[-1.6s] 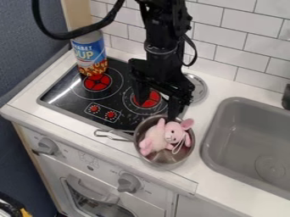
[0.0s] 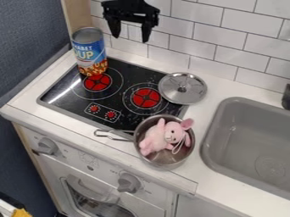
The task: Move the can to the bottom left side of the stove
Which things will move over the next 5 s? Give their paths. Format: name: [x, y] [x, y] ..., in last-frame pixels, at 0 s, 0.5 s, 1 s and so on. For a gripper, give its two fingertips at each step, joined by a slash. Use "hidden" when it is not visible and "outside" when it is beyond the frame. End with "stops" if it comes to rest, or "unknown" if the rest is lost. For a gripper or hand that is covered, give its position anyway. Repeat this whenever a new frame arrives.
alphabet soup can: [90, 52] [90, 52] [90, 51] [89, 52] [88, 54] [86, 59] [85, 68] [82, 79] [80, 82] stops
black robot gripper: [116, 38]/[145, 42] [106, 29]/[134, 33] [96, 26]/[123, 30] [88, 26]/[114, 30] [86, 34]/[112, 39] [78, 40]/[104, 45] [76, 53]/[103, 58] [73, 63]/[101, 70] [71, 58]/[100, 64] [70, 50]/[101, 54] [70, 29]/[101, 34]

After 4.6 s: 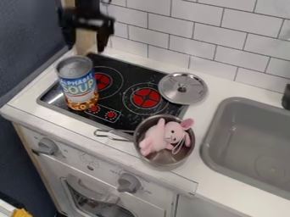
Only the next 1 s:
black robot gripper: [70, 48]/[101, 52] [70, 25]/[101, 31] [70, 22]/[101, 27]

